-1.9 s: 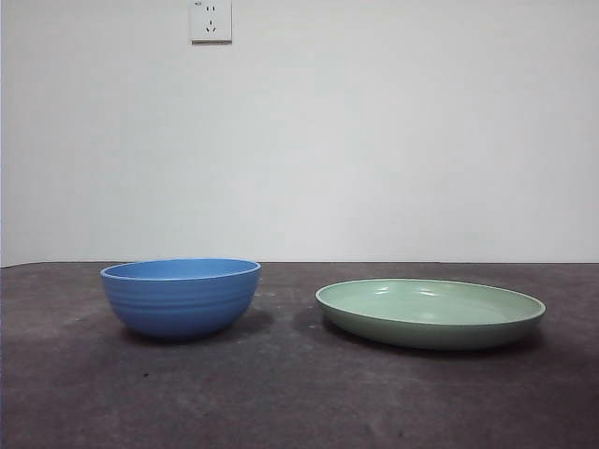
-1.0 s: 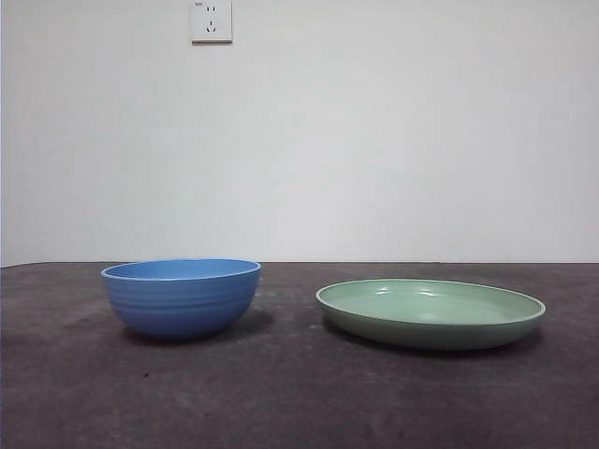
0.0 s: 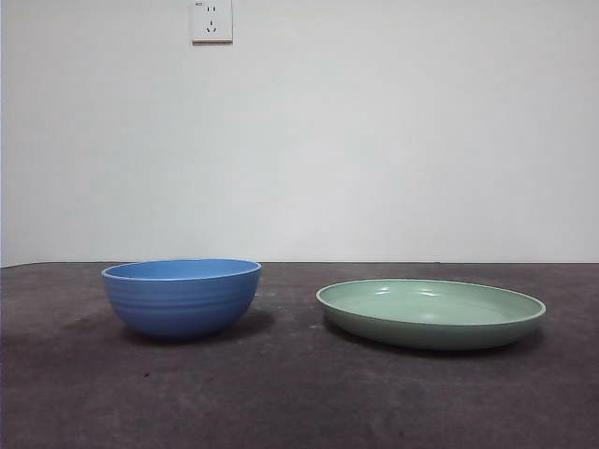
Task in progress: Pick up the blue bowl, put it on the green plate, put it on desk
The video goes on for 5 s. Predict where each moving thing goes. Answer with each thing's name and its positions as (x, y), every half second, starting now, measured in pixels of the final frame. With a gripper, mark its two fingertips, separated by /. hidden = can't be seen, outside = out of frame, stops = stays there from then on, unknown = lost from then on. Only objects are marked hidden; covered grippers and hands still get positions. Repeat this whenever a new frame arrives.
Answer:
blue bowl: (181, 298) (181, 298) (181, 298) (181, 298) (181, 298) (181, 298) (181, 298) (187, 287) (246, 208) (336, 161) (399, 227)
left gripper: outside outside (5, 65)/(30, 13) (28, 108)/(92, 64) (80, 199)/(144, 181) (91, 280)/(154, 271) (112, 285)/(143, 280) (123, 268)/(139, 267) (181, 197)/(192, 194) (269, 163)/(280, 157) (330, 225)/(341, 220)

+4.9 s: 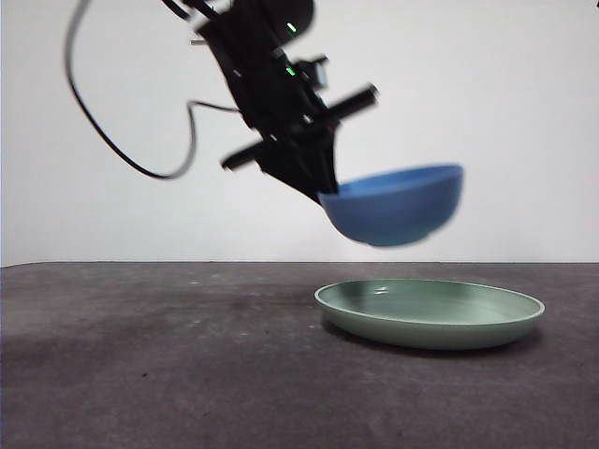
blue bowl: (392, 206) (415, 279) (424, 291) (425, 292) (425, 292) (425, 292) (425, 292) (425, 292) (425, 292) (425, 291) (410, 278)
green plate: (431, 314) (431, 314) (431, 314) (432, 314) (432, 314) (432, 314) (432, 314) (432, 314) (432, 314) (433, 316) (421, 306)
left gripper: (325, 206)/(335, 201) (344, 271)/(355, 267) (344, 281)/(369, 268) (319, 115)/(354, 97) (213, 25)/(247, 12) (151, 64)/(181, 17) (144, 78)/(173, 20) stops
right gripper: outside outside outside outside outside outside outside (531, 219)/(593, 239) (515, 280)/(556, 294) (518, 306)/(527, 309) (503, 283)/(510, 286)

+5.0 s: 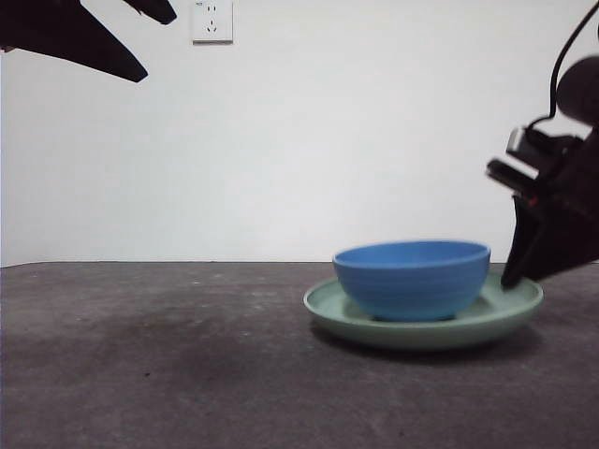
blue bowl: (412, 282) (358, 200) (271, 250) (264, 280) (262, 293) stops
green plate: (423, 310) (362, 224) (273, 277) (266, 305) (264, 316) stops
left gripper: (144, 78)/(173, 20) (144, 78)/(173, 20) (144, 78)/(173, 20) (142, 79)/(171, 21) (141, 80)/(170, 22) (141, 80)/(170, 22) (141, 80)/(170, 22) (141, 80)/(170, 22) (148, 65)/(162, 38) (151, 57)/(157, 46) (151, 57)/(157, 46)
right gripper: (505, 286)/(513, 289) (449, 214)/(456, 217) (368, 262)/(375, 265) (351, 281)/(375, 293) (381, 195)/(413, 212) (460, 51)/(489, 70) outside outside outside outside outside

